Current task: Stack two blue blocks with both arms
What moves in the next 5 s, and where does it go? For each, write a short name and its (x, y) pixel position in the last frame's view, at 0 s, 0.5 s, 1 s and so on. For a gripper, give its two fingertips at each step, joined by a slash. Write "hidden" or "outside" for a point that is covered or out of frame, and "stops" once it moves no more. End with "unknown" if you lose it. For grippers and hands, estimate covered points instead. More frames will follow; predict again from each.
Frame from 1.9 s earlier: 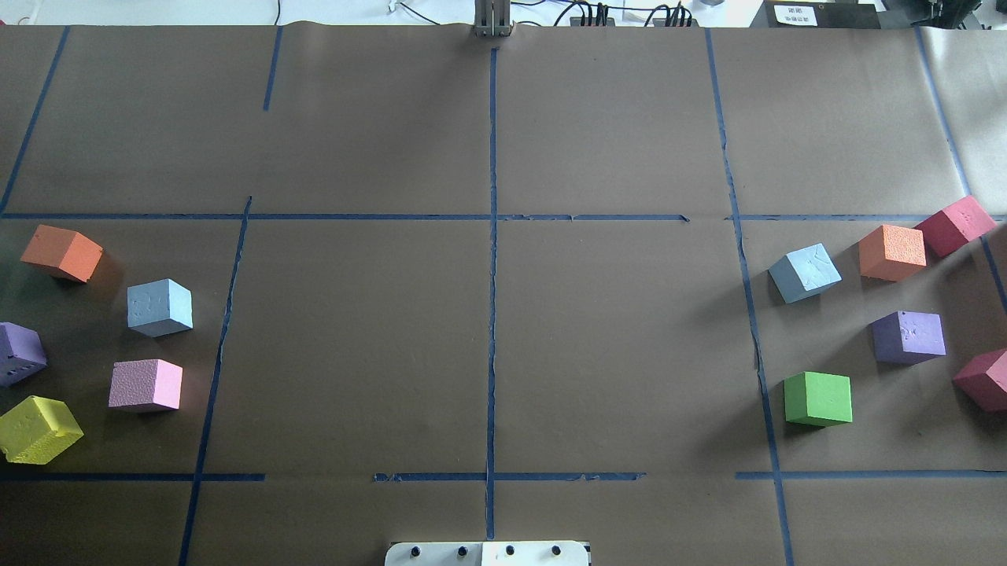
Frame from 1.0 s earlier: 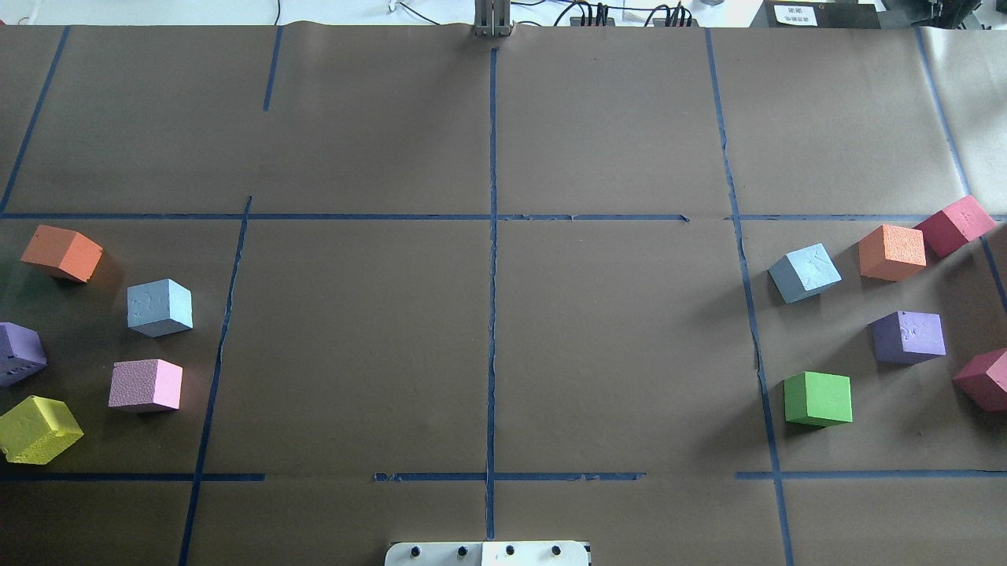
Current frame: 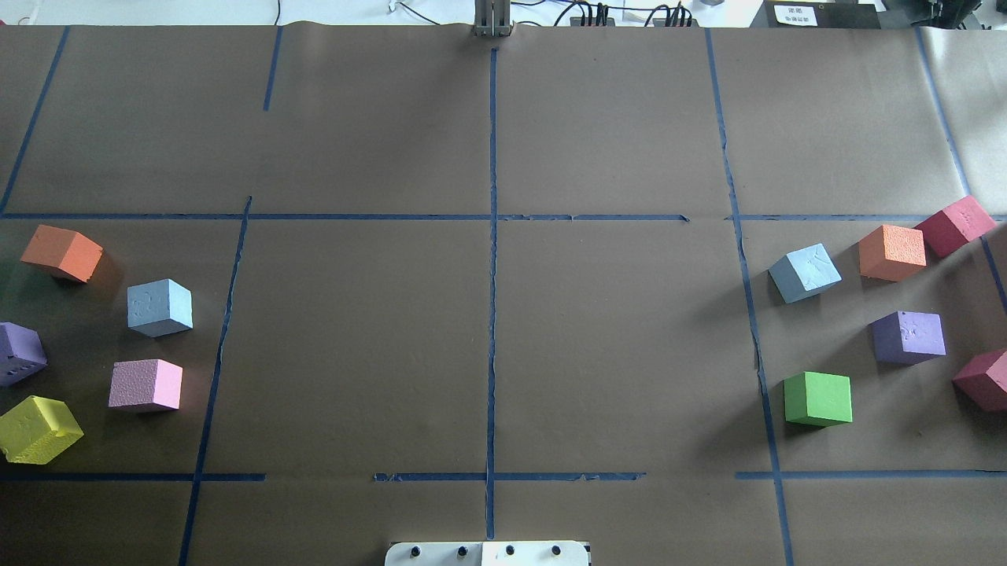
light blue block: (806, 274) (806, 274) (806, 274) (806, 274) (806, 274) (806, 274) (806, 274) (807, 265) (766, 228) (627, 229) (532, 238)
robot's right gripper: outside outside (926, 201)/(979, 203) (839, 236)/(892, 235) (800, 253)/(853, 247) (784, 271)/(837, 262) (781, 279)/(833, 268) (789, 271)/(822, 265) (740, 225)/(772, 221) (588, 225)/(624, 223) (458, 239)/(493, 242)

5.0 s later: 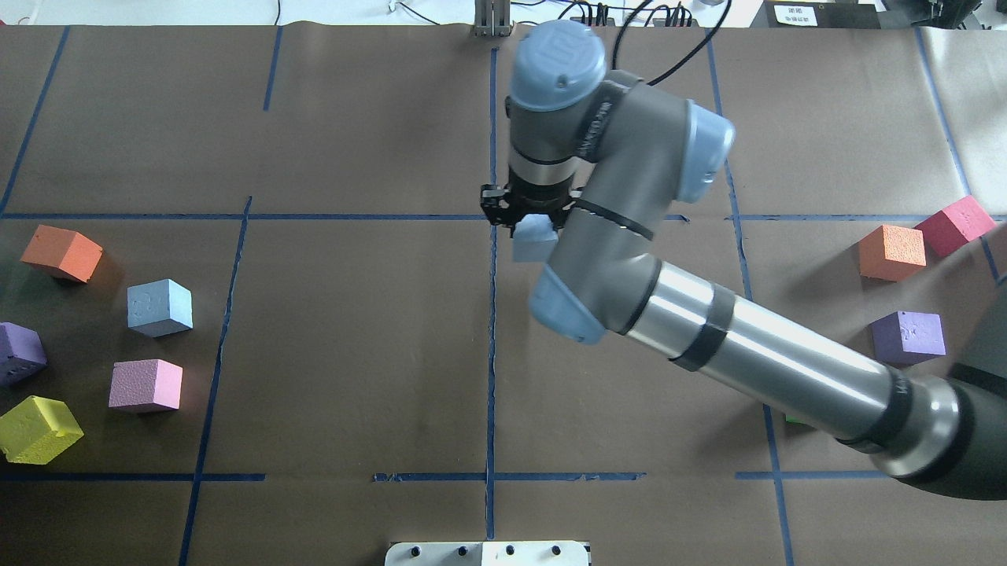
light blue block: (535, 237) (463, 254) (478, 261) (488, 264) stops
robot's left gripper: outside outside outside outside outside outside outside outside (7, 243)/(80, 233) (103, 276)/(167, 265) (121, 293)/(183, 283)
robot's right gripper: (460, 238)/(495, 242) (449, 249)/(482, 253) (464, 255)/(496, 259) (473, 259)/(509, 263) (462, 254)/(519, 260) (462, 219)/(523, 228) (486, 171)/(560, 183) (626, 124)/(701, 123) (796, 96)/(868, 83) (917, 110)/(983, 96) (942, 118)/outside

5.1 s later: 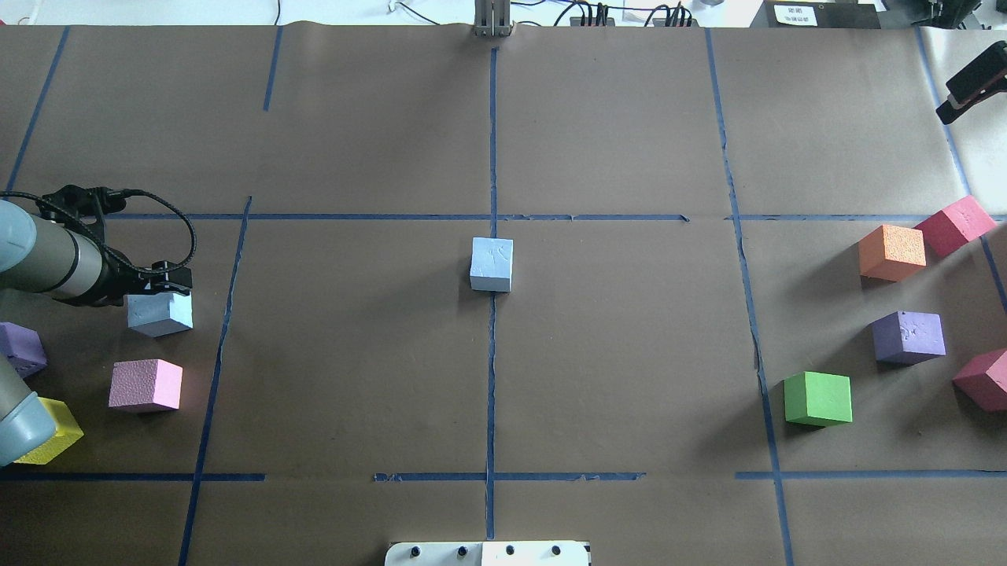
light blue block: (159, 308) (162, 308) (163, 306) (194, 288) (258, 255) (381, 212) (456, 206) (485, 228) (493, 238) stops
robot's left gripper: (124, 298)/(186, 289) (134, 315)/(193, 308) (148, 314)/(184, 309) (178, 288)/(217, 284) (280, 241)/(320, 239) (391, 203)/(431, 202) (443, 200)/(481, 202) (472, 229)/(508, 233) (477, 239)/(512, 242) (477, 242)/(511, 246) (472, 246)/(506, 250)
robot's right gripper: (944, 118)/outside (947, 117)/outside (950, 114)/outside (974, 118)/outside outside outside outside outside outside stops

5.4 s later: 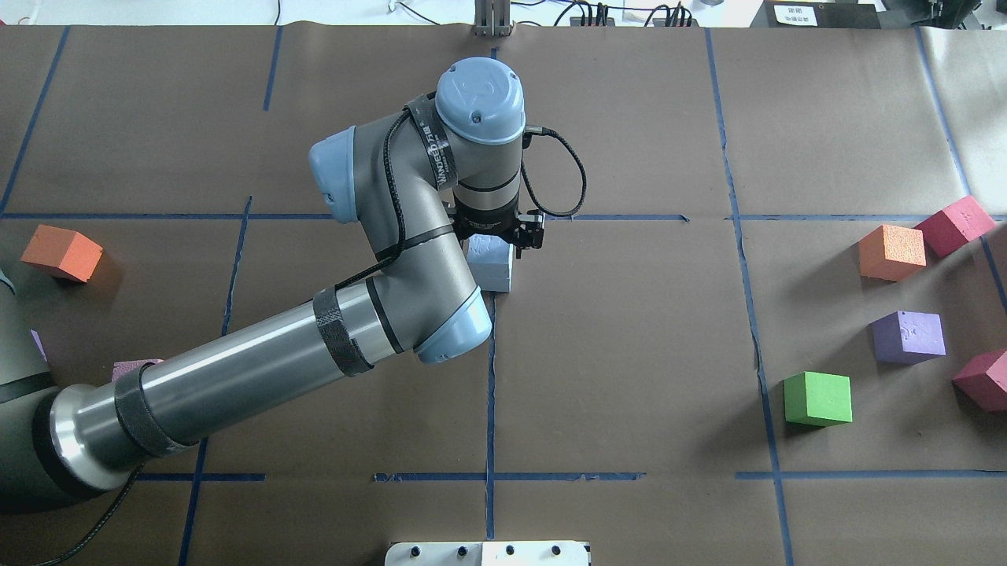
robot's left gripper: (466, 248)/(514, 253) (462, 246)/(523, 250) (447, 230)/(515, 233) (319, 218)/(394, 224) (95, 165)/(168, 184) outside outside outside outside outside outside

